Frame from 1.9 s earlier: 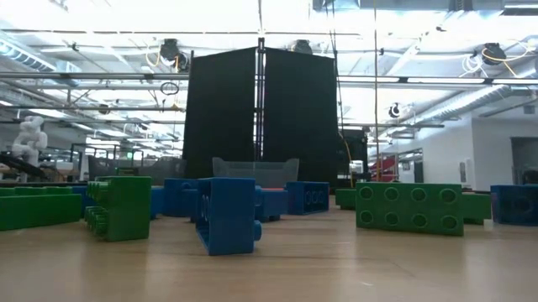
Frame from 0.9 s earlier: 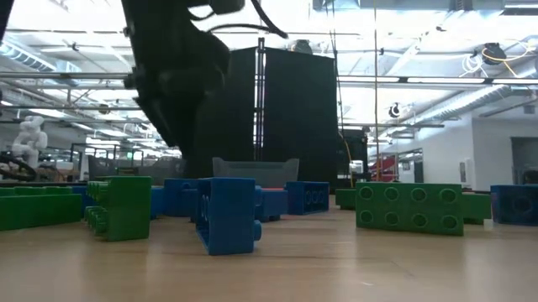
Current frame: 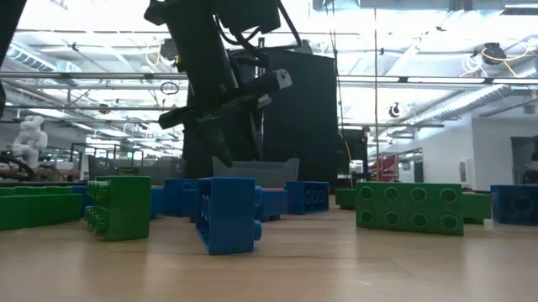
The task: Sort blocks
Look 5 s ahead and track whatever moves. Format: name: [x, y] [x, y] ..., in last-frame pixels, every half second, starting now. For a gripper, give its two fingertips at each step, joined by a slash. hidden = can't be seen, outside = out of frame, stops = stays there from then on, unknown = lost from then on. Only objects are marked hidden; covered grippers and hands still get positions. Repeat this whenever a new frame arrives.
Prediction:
green brick: hidden hidden hidden [192, 102] [170, 117] [145, 135] hidden hidden hidden hidden hidden
robot's left gripper: [235, 152]/[262, 145] [234, 181]/[264, 175] [238, 198]/[258, 196] [227, 130]/[241, 128] [148, 97]/[158, 100] [141, 135]/[152, 137] [136, 139]/[161, 142] [220, 118]/[240, 102] [270, 137]/[297, 114] [305, 152]/[337, 125] [303, 173]/[339, 156]

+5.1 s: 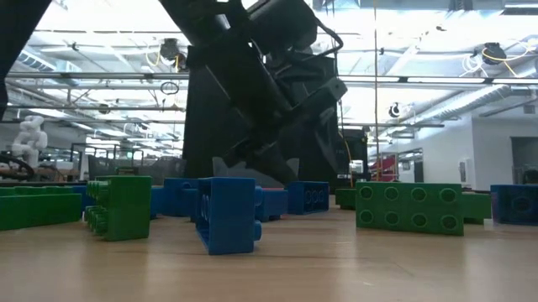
red brick: hidden hidden hidden [282, 195] [282, 195] hidden hidden hidden [71, 66] hidden hidden
robot's left gripper: [304, 175]/[338, 159] [308, 176]/[323, 169] [317, 142]/[318, 142] [291, 151]/[294, 151] [287, 157]/[296, 157] [283, 184]/[294, 189] [282, 193]/[288, 195] [244, 152]/[250, 151] [19, 37]/[10, 24] outside outside

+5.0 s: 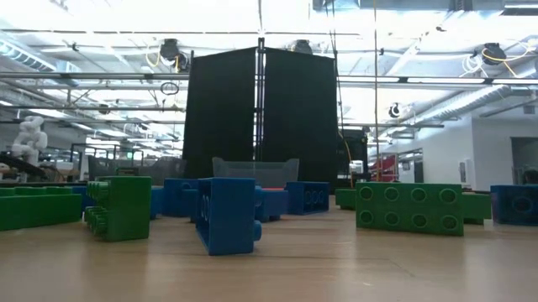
blue brick: [101, 201] [101, 201] [101, 201] [101, 201] [101, 201] hidden hidden [199, 113] [235, 126] [233, 150] hidden
robot's left gripper: outside outside [115, 106]/[127, 91] [108, 143]/[114, 127] [111, 153]/[116, 144] [105, 201]/[106, 205] [132, 175]/[136, 175] [203, 106]/[212, 103] [233, 123]/[242, 121] [230, 144]/[239, 143] [242, 133]/[263, 126]

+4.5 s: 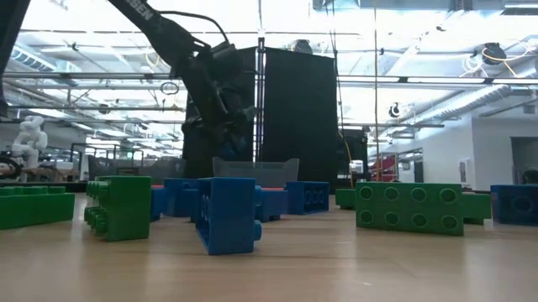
green brick: [356, 199] [356, 199] [356, 199] [356, 199] [356, 199] [355, 199] [351, 200] [336, 135] [264, 96] [203, 109] [171, 126]
robot's left gripper: [230, 144]/[239, 143] [242, 133]/[263, 126] [333, 62]/[340, 54] [366, 120]/[373, 120] [393, 144]/[393, 153] [381, 183]/[373, 196] [372, 186]/[369, 192] [378, 107]/[381, 108] [268, 90]/[272, 91] [169, 114]/[177, 117] [149, 131]/[158, 133]

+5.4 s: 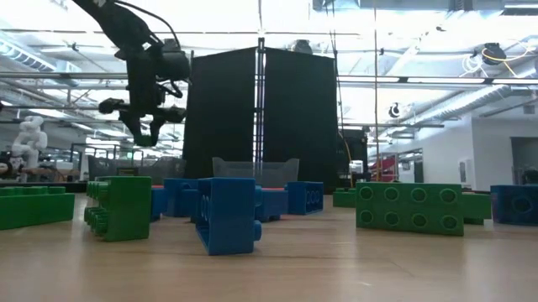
green brick: [145, 140] [151, 145] [156, 151] hidden hidden hidden hidden hidden hidden hidden hidden
green brick: [349, 198] [349, 198] [349, 198] [349, 198] [349, 198] [349, 198] [349, 198] [349, 198] [352, 161] [332, 116] [232, 63]
robot's left gripper: [141, 135]/[153, 136] [141, 134]/[154, 136] [152, 133]/[165, 134] [157, 136]/[178, 135] [225, 114]/[236, 95] [296, 110]/[307, 99] [335, 145]/[342, 142] [349, 183]/[357, 185] [354, 179]/[358, 180] [345, 87]/[352, 81] [231, 60]/[239, 59]

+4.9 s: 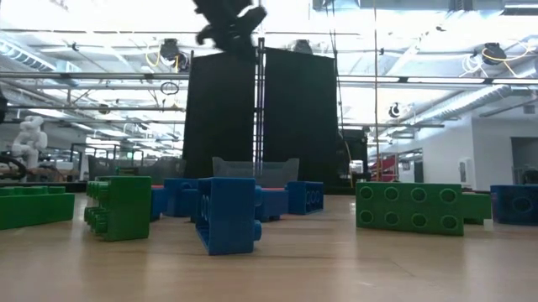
green brick: [245, 55] [183, 96] [145, 128] [130, 142] hidden hidden hidden hidden hidden hidden hidden
robot's left gripper: [251, 54]/[258, 53] [177, 91]/[185, 93] [140, 123]/[150, 123] [125, 137]/[138, 139] [117, 138]/[147, 141] [177, 116]/[199, 103] [175, 112]/[187, 95] [161, 128]/[176, 107] [160, 162]/[175, 144] [151, 190]/[174, 183] [155, 190]/[164, 188]

